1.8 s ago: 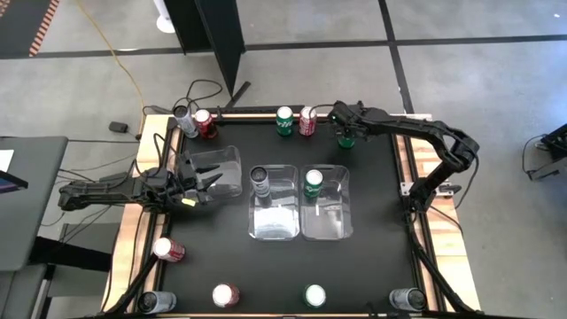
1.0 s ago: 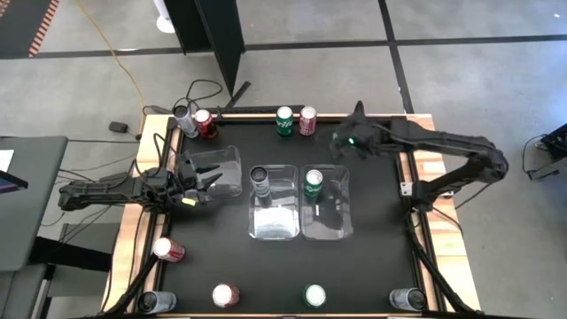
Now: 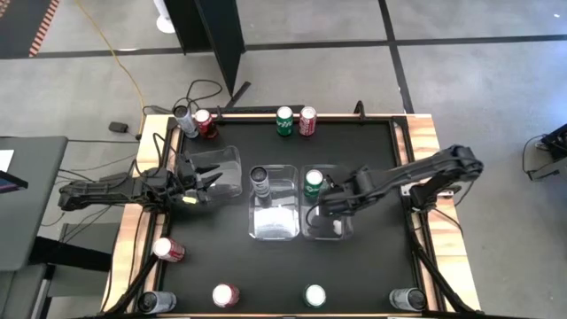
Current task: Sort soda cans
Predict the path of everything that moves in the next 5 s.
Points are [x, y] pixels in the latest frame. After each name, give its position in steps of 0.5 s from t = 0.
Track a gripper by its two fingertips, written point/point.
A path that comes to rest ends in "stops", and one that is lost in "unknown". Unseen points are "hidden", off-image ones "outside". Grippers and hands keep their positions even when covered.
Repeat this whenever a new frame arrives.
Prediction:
right gripper: [330, 196]/[336, 215] [329, 191]/[333, 210] [330, 184]/[334, 203] [331, 179]/[335, 198] [331, 178]/[335, 198] [330, 174]/[336, 202] [329, 170]/[334, 201] [318, 150]/[317, 180] [308, 132]/[301, 158] [313, 146]/[308, 172] [320, 191]/[324, 219]

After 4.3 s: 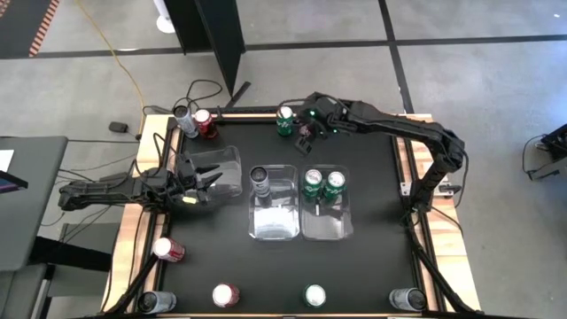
right gripper: [310, 128]/[301, 153] [317, 173]/[318, 200] [324, 218]/[334, 247] [326, 250]/[341, 280] [319, 260]/[335, 290] [312, 271]/[330, 300] [307, 278]/[325, 307] [308, 282]/[322, 305] [309, 283]/[321, 302] [311, 268]/[321, 287] [305, 231]/[313, 251]

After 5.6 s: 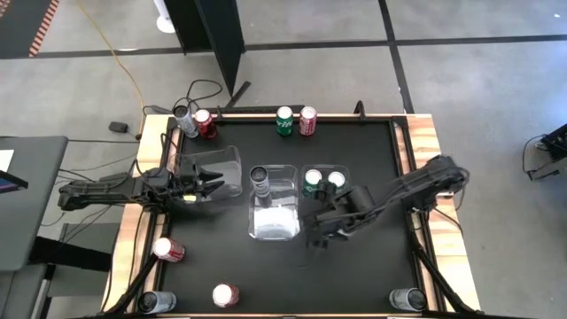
right gripper: [315, 218]/[322, 238] [317, 208]/[320, 228] [315, 201]/[315, 220] [316, 198]/[312, 218] [317, 196]/[311, 217] [317, 193]/[310, 216] [317, 186]/[308, 217] [324, 140]/[315, 165] [333, 139]/[329, 164] [373, 174]/[371, 198] [408, 224]/[416, 252]

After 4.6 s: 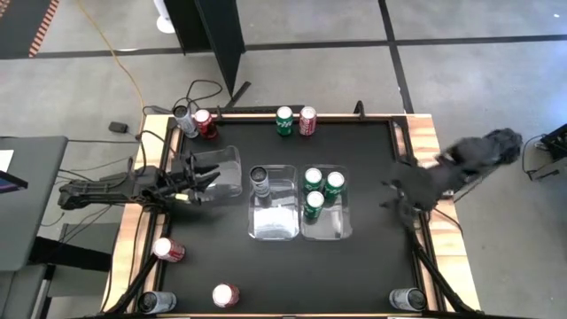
slim silver can: [408, 299] [408, 299] [408, 299] [408, 299] [408, 299] [408, 299] [404, 295] [400, 291] [396, 287] [355, 249] [314, 211]
right gripper: [383, 183]/[381, 206] [414, 234]/[425, 264] [415, 269]/[425, 301] [408, 282]/[416, 313] [406, 286]/[412, 312] [407, 288]/[410, 311] [403, 285]/[407, 307] [399, 281]/[404, 303] [395, 278]/[400, 300] [355, 239]/[357, 260] [315, 200]/[314, 220]

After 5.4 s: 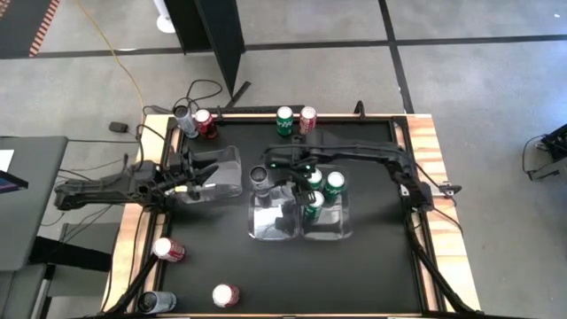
left gripper: [217, 159]/[219, 167] [225, 158]/[227, 165] [232, 156]/[234, 164] [232, 157]/[234, 165] [232, 157]/[234, 165] [229, 156]/[231, 164] [228, 157]/[230, 165] [227, 156]/[229, 164] [222, 156]/[224, 164] stops
right gripper: [283, 168]/[279, 188] [282, 167]/[278, 186] [281, 167]/[277, 185] [281, 167]/[277, 185] [281, 168]/[278, 186] [283, 169]/[281, 188] [284, 171]/[282, 189] [284, 169]/[283, 192] [285, 164]/[282, 192] [290, 148]/[286, 174] [297, 127]/[291, 152]

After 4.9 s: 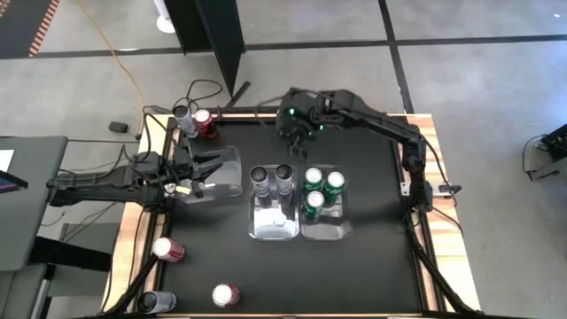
left gripper: [221, 155]/[223, 164] [221, 156]/[223, 164] [220, 156]/[222, 164] [214, 149]/[220, 155] [204, 129]/[212, 142] [193, 105]/[206, 118] [187, 105]/[208, 112] [181, 108]/[204, 114] [179, 111]/[201, 117] [178, 113]/[199, 121] [179, 116]/[197, 123]
right gripper: [295, 132]/[290, 157] [304, 109]/[296, 131] [304, 113]/[298, 134] [307, 117]/[300, 139] [311, 131]/[307, 156] [314, 128]/[312, 153] [315, 133]/[316, 160] [314, 138]/[317, 164] [312, 140]/[315, 166] stops

